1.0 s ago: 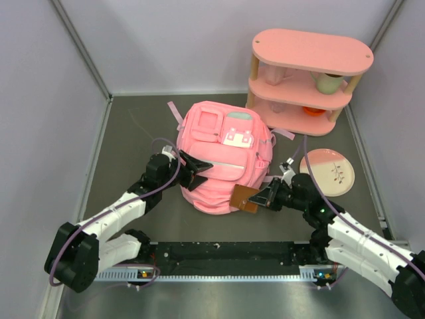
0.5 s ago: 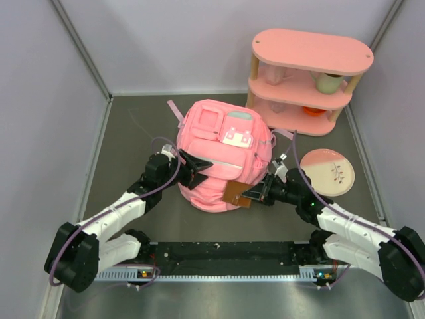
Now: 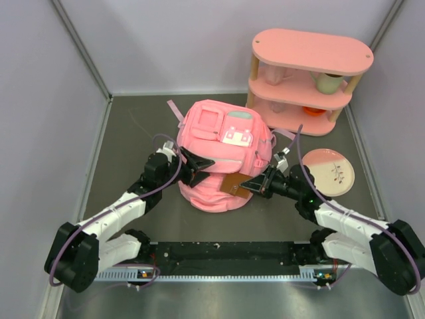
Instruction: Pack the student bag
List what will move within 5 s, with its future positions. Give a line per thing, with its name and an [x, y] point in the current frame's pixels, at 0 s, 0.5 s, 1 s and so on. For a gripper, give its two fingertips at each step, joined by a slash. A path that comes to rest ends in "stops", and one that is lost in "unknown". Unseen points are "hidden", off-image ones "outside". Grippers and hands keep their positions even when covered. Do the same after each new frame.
pink backpack: [224, 155] [221, 151] [215, 145] [214, 142] [213, 143] [200, 144] [197, 148] [195, 149] [196, 151] [199, 152] [199, 153]
brown leather wallet: [236, 185] [223, 172] [215, 161] [212, 157] [213, 155] [205, 153] [205, 159] [202, 160] [204, 164] [206, 165] [203, 159]
robot's left gripper: [209, 173]/[214, 162] [197, 174]/[207, 164] [169, 179]/[183, 168] [175, 171]/[177, 168] [189, 172]/[189, 172] [191, 184]/[191, 184] [195, 189]/[195, 189] [193, 188]/[193, 188] [195, 193]/[195, 193] stops
robot's right gripper: [241, 184]/[241, 184] [226, 169]/[226, 169] [216, 157]/[217, 157] [214, 153]/[215, 154] [217, 151]/[217, 152] [200, 143]/[205, 148] [206, 160]/[206, 161] [198, 155]/[201, 158] [213, 163]/[221, 166] [208, 173]/[208, 173] [207, 166]/[211, 167]

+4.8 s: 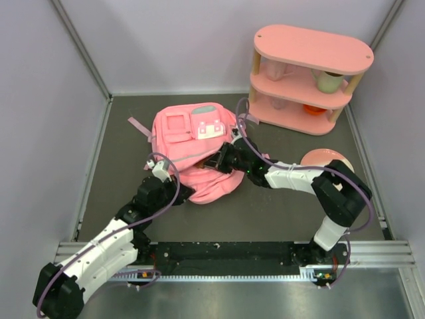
pink backpack: [199, 152] [201, 154] [201, 156] [201, 156] [201, 156] [202, 154] [205, 151] [212, 147] [214, 146] [210, 147] [200, 150]
robot's left gripper: [194, 191]/[194, 191] [191, 199]/[201, 199] [165, 181]/[183, 178] [160, 179]/[176, 169] [167, 174]/[180, 166] [172, 170]/[175, 168] [174, 169]/[174, 169] [172, 166]/[173, 165] [197, 181]/[206, 171] [202, 169]/[202, 169] [175, 173]/[175, 173]
robot's right gripper: [204, 163]/[204, 163] [221, 179]/[227, 181] [220, 176]/[228, 176] [189, 191]/[201, 187] [178, 188]/[187, 184] [182, 186]/[189, 183] [192, 183]/[192, 183] [227, 177]/[227, 177] [226, 177]/[226, 177] [229, 174]/[229, 174] [237, 155]/[237, 155]

